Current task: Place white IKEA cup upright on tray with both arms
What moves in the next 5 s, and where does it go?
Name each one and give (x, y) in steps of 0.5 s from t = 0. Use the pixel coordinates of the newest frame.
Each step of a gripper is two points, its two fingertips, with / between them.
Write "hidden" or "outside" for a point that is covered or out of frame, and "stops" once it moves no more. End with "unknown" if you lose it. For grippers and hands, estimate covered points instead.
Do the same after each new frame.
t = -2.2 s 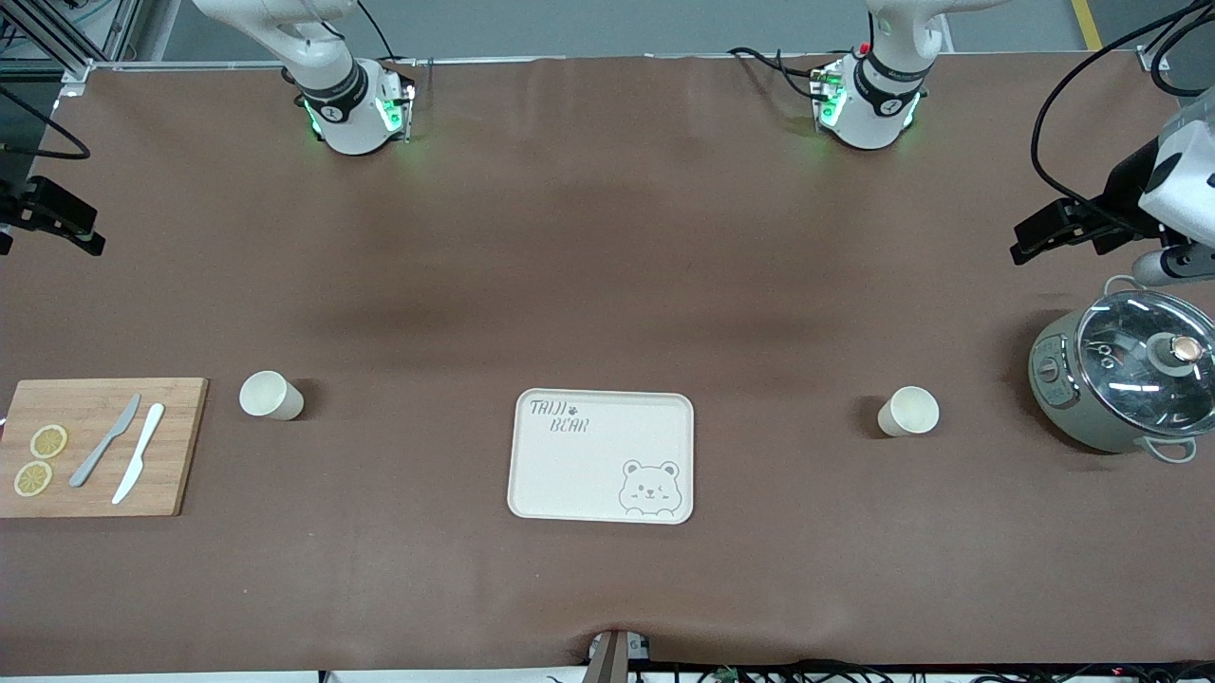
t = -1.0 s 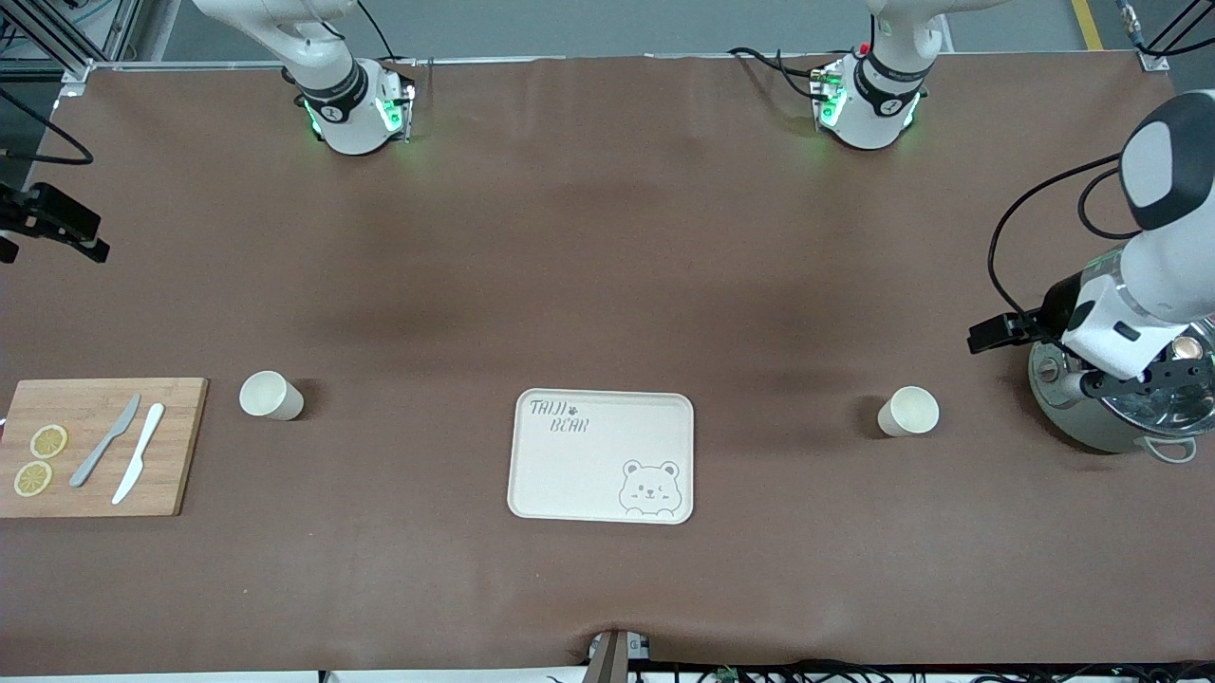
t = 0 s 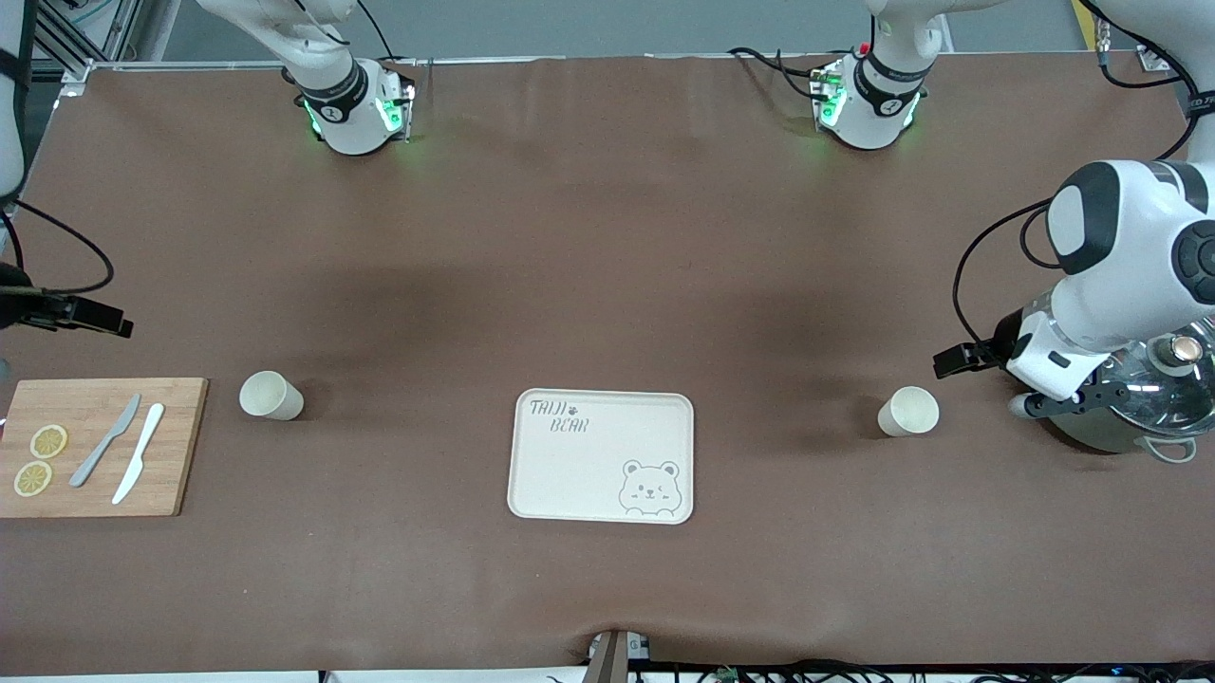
white cup: (271, 397) (271, 397) (271, 397) (272, 397) (273, 396) (271, 397) (274, 409) (332, 423) (437, 432) (501, 435) (517, 432)
white cup: (907, 412) (907, 412) (907, 412) (907, 412) (907, 412) (907, 414) (901, 424) (872, 431) (809, 429) (746, 422) (706, 419)
robot's left gripper: (939, 373)/(996, 363) (932, 378)/(987, 369) (929, 376)/(983, 367) (928, 399)/(975, 390) (918, 415)/(950, 408) (917, 416)/(930, 413) (921, 422)/(922, 422) (900, 433)/(901, 433) (830, 428)/(832, 428) (753, 419)/(754, 418) (701, 413)/(703, 412)
robot's right gripper: (60, 323)/(127, 329) (116, 365)/(174, 372) (173, 392)/(225, 397) (207, 395)/(247, 402) (236, 390)/(257, 395) (251, 391)/(252, 391) (242, 400)/(243, 400) (319, 409)/(320, 409) (429, 419)/(429, 420) (498, 414)/(499, 415) (522, 410)/(523, 411)

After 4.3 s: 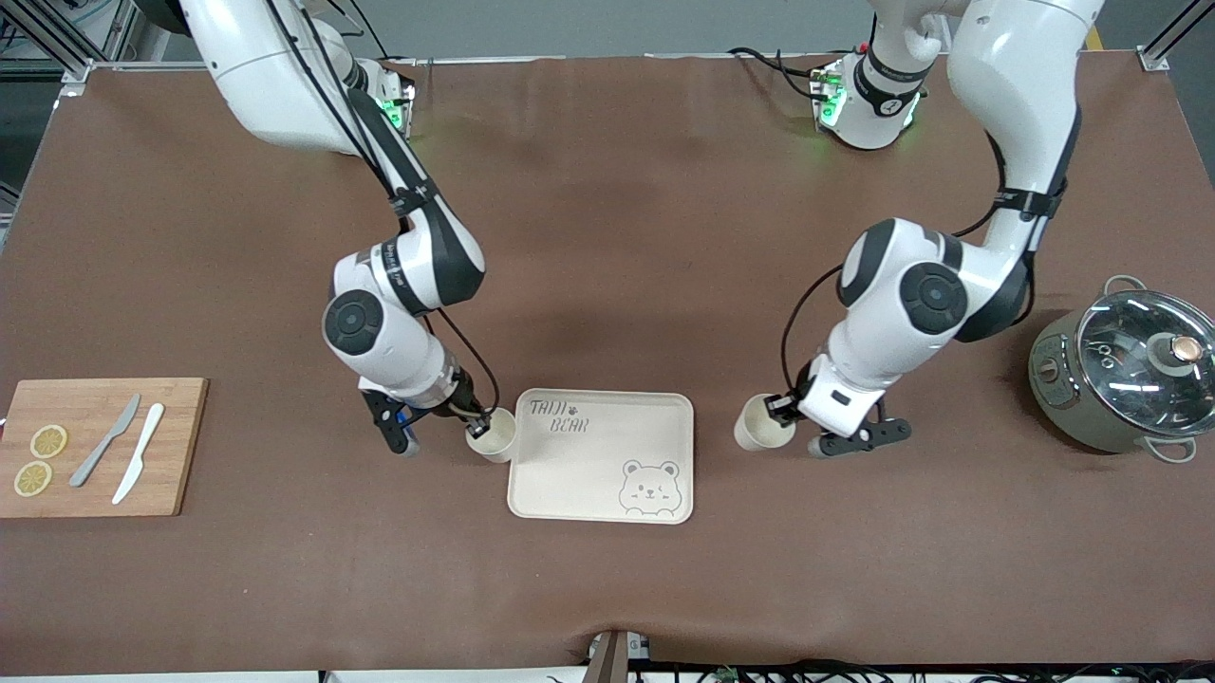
white cup: (494, 436) (510, 433) (527, 430) stops
white cup: (763, 423) (723, 420) (682, 417) (666, 415) stops
robot's left gripper: (784, 422)/(786, 422) (718, 413)/(720, 413) (686, 411)/(687, 411) (679, 416)/(691, 412) (688, 441)/(735, 426) (808, 440)/(868, 423) (897, 380)/(968, 371) (977, 300)/(1057, 297) (1013, 263)/(1093, 258) (1022, 262)/(1101, 256) (1039, 285)/(1119, 276)
robot's right gripper: (482, 417)/(483, 419) (513, 414)/(513, 415) (527, 404)/(531, 411) (516, 398)/(540, 435) (439, 388)/(473, 432) (276, 349)/(328, 383) (98, 295)/(170, 304) (38, 225)/(122, 219) (30, 230)/(113, 224) stops

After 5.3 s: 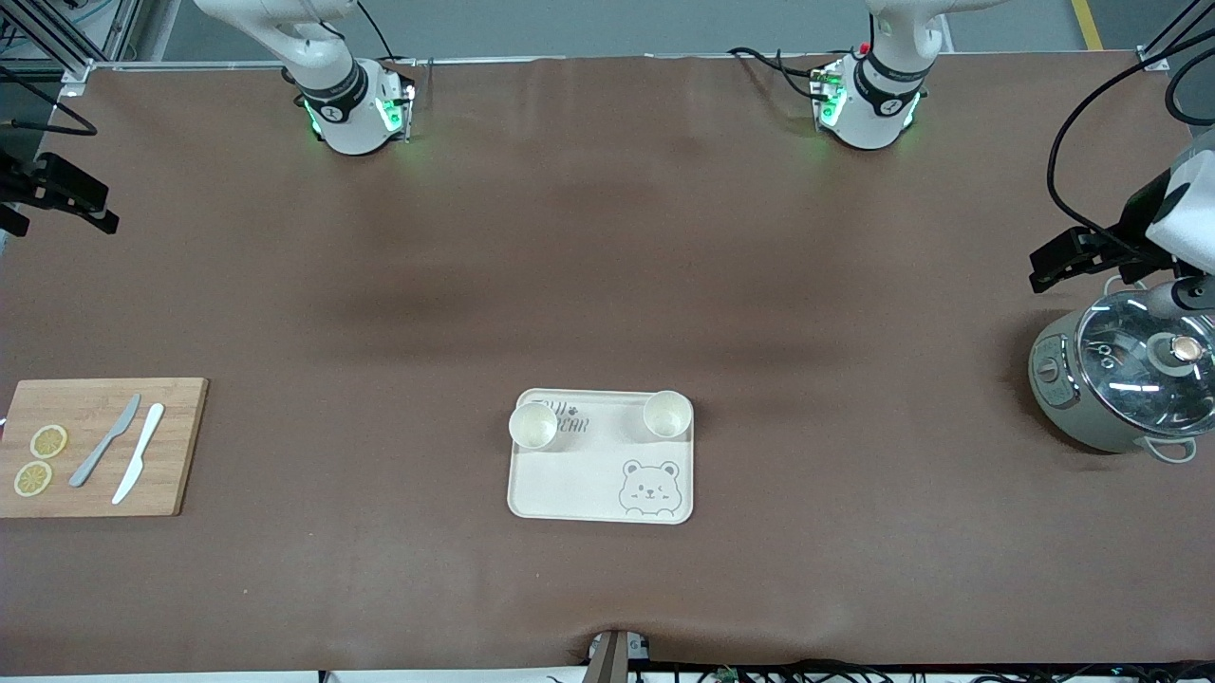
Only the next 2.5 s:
robot's left gripper: (1036, 286)/(1118, 278) (1037, 279)/(1120, 271) (1030, 266)/(1113, 258) (1015, 257)/(1095, 250) (1002, 248)/(1083, 244) (1003, 247)/(1084, 242)

